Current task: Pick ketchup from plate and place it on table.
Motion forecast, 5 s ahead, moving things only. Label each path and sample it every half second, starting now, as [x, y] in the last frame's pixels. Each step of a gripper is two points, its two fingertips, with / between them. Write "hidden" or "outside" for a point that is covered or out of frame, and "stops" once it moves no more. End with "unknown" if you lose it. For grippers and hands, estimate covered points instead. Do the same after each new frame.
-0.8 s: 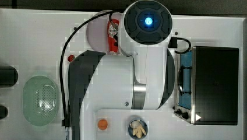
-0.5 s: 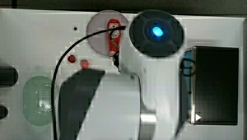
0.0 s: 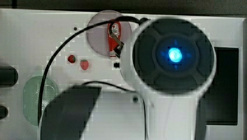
red ketchup bottle: [114, 38] hidden hidden hidden hidden [114, 38] hidden hidden hidden [139, 53] [134, 74]
gripper: [146, 80]/[125, 58] [137, 61]/[120, 46] [130, 53]/[114, 44] [124, 45]/[108, 42] [124, 41]/[109, 40] [122, 42]/[110, 41] [122, 41]/[111, 40] [121, 39]/[109, 37] [128, 42]/[112, 39] [148, 66]/[134, 62] [139, 86]/[128, 83]

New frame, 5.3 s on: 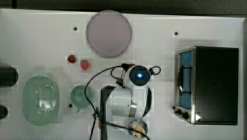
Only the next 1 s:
gripper: [136, 87]/[125, 84] [137, 87]/[122, 83] [140, 82]/[122, 73]

